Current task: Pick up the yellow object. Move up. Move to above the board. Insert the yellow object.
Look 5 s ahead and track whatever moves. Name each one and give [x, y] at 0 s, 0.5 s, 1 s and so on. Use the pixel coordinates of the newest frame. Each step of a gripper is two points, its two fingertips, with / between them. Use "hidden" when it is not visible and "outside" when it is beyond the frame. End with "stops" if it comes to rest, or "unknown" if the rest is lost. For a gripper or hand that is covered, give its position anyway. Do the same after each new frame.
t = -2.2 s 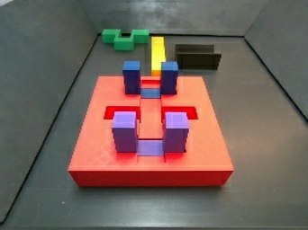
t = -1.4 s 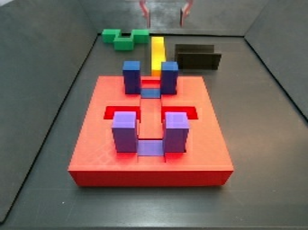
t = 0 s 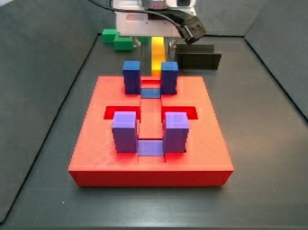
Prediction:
yellow bar: [158, 56] [156, 56] [153, 57] [153, 57] [153, 57] [154, 43] hidden hidden hidden hidden hidden
gripper: [168, 57]/[141, 56] [167, 60]/[140, 60] [159, 60]/[146, 60] [159, 62]/[147, 62] [160, 60]/[148, 60] [160, 47]/[147, 47] [161, 3]/[146, 3] outside outside outside outside

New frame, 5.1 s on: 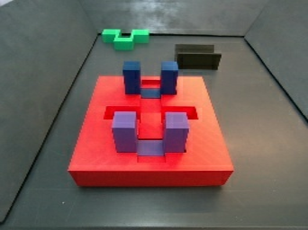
yellow bar: hidden hidden [159, 57] [157, 69] [155, 81] [151, 86] [148, 87] [152, 90] [155, 95] [152, 102] [151, 108]
gripper: outside [163, 28]/[135, 28] [171, 59]/[146, 59] [168, 78]/[145, 77] [167, 81]/[144, 80] [159, 81]/[136, 80] [160, 83]/[137, 82] [163, 86]/[141, 84] [165, 89]/[143, 88] [160, 100]/[139, 98] [160, 107]/[139, 105]

